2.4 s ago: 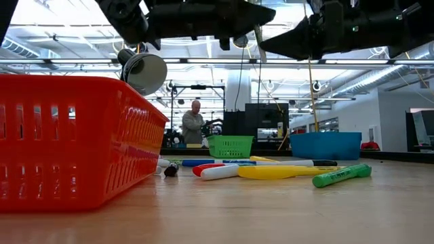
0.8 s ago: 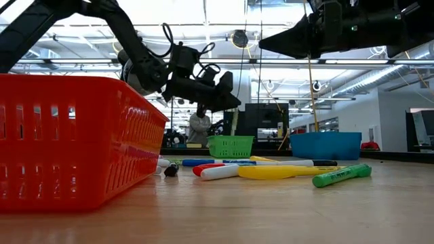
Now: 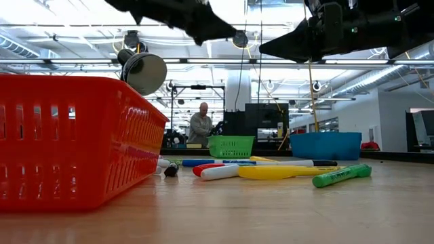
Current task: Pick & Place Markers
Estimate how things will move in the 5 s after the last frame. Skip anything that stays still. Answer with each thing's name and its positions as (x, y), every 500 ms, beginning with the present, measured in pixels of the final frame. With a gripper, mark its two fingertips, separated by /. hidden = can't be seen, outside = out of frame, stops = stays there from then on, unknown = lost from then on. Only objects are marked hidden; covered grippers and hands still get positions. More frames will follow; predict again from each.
grey marker with lime cap: (170, 162) (170, 162) (170, 162) (174, 162) (179, 162) (189, 145) (215, 103) (233, 78) hidden hidden hidden
robot's left gripper: (235, 35)/(235, 33) (216, 85)/(207, 85) (199, 138)/(192, 142) (191, 163)/(183, 166) (184, 166)/(182, 167) (184, 158)/(183, 158) (215, 97)/(215, 97) (231, 68)/(231, 67) (229, 104)/(230, 103) (231, 107)/(234, 105) (237, 91)/(239, 88)
robot's right gripper: (261, 49)/(261, 50) (261, 48)/(261, 49) (262, 49)/(261, 50) (262, 50)/(262, 51) (262, 50)/(262, 50) (262, 50)/(262, 51) (262, 49)/(261, 50) (262, 41)/(262, 41) stops

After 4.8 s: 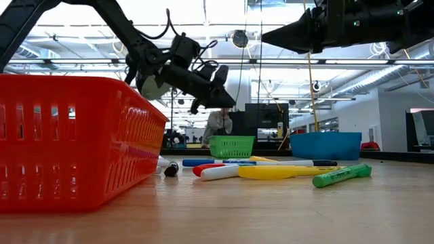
grey marker with black cap: (172, 169) (172, 169) (172, 169) (172, 169) (172, 169) (172, 169) (172, 169) (177, 169) (192, 168) (201, 167) (201, 167)
robot's left gripper: (233, 105)/(236, 103) (243, 45)/(242, 41) (231, 4)/outside (141, 81)/(124, 77) (119, 132)/(99, 131) (115, 152)/(89, 151) (108, 167)/(81, 169) (101, 167)/(92, 168) (101, 166)/(98, 167) (157, 77)/(155, 77) (204, 46)/(204, 46)

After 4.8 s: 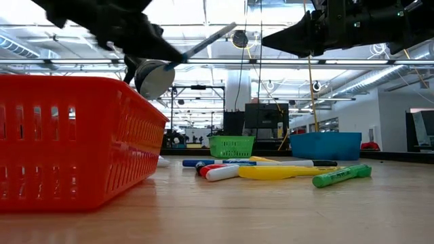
grey marker with light blue cap: (201, 47) (226, 56) (238, 95) (231, 118) hidden hidden hidden hidden hidden hidden hidden
robot's left gripper: (184, 60)/(183, 60) (224, 57)/(224, 57) (242, 94)/(243, 94) (219, 122)/(221, 122) (218, 122)/(225, 120) (235, 97)/(238, 92) (248, 91)/(243, 91) (228, 131)/(226, 132) (224, 142)/(219, 144) (213, 140)/(210, 141) (219, 146)/(214, 150)
robot's right gripper: (264, 42)/(264, 43) (264, 32)/(264, 33) (280, 29)/(281, 29) (286, 23)/(286, 24) stops

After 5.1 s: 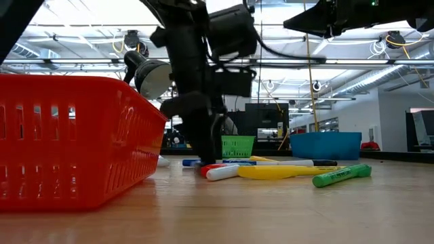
dark blue and white marker: (222, 163) (224, 163) (225, 145) (236, 99) (232, 101) (231, 127) hidden hidden hidden hidden hidden
grey marker with black cap: (201, 167) (188, 167) (194, 167) stops
robot's left gripper: (219, 159)/(213, 165) (216, 169)/(213, 171) (207, 159)/(206, 159) (230, 91)/(231, 90) (228, 100)/(229, 99) (231, 120)/(234, 118) (227, 100)/(231, 95) (182, 13)/(181, 6) (119, 18)/(112, 11) (101, 46)/(95, 40) (100, 56)/(94, 51)
robot's right gripper: (284, 26)/(285, 26) (284, 26)/(285, 27) (284, 26)/(285, 27) (284, 26)/(285, 27) (284, 26)/(285, 27) (284, 26)/(285, 27) (285, 28)/(285, 28) (285, 32)/(285, 33) (285, 35)/(286, 36) (288, 42)/(288, 43) (288, 43)/(288, 44)

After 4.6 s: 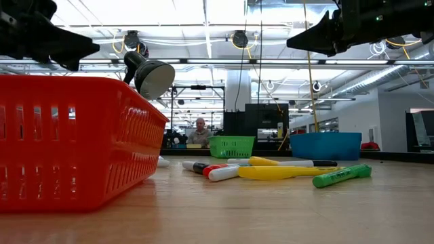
green highlighter: (342, 176) (342, 176) (342, 176) (342, 176) (341, 170) (332, 143) (323, 116) (309, 86) (279, 44) (250, 1) (244, 5)
robot's left gripper: (100, 47)/(93, 42) (101, 56)/(94, 51) (101, 59)/(95, 54) (101, 59)/(95, 53) (101, 59)/(95, 53) (101, 58)/(95, 53) (101, 58)/(95, 53) (101, 58)/(95, 53) (102, 45)/(96, 40) (103, 23)/(93, 14) (169, 17)/(165, 9)
robot's right gripper: (288, 43)/(288, 44) (288, 39)/(288, 40) (326, 16)/(302, 26) (400, 130)/(357, 131) (381, 152)/(349, 149) (382, 178)/(359, 174) (364, 168)/(358, 167) (326, 71)/(322, 73) outside outside (239, 0)/(239, 2)

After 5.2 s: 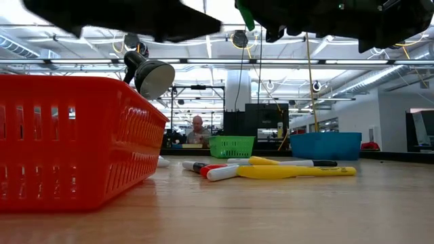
green highlighter: (242, 7) (242, 9) (213, 62) (171, 142) hidden hidden hidden (164, 155) (173, 156) (178, 157) (182, 157)
robot's left gripper: (220, 25)/(220, 23) (206, 52)/(209, 55) (148, 95)/(151, 101) (146, 120)/(149, 122) (153, 121)/(157, 124) (140, 145)/(149, 145) (149, 157)/(158, 159) (148, 156)/(158, 159) (154, 160)/(155, 160) (152, 139)/(152, 139) (168, 99)/(168, 98)
robot's right gripper: (240, 3)/(239, 5) (240, 7)/(239, 9) (239, 10)/(238, 12) (239, 7)/(239, 7) (240, 6)/(238, 11) (240, 8)/(237, 17) stops

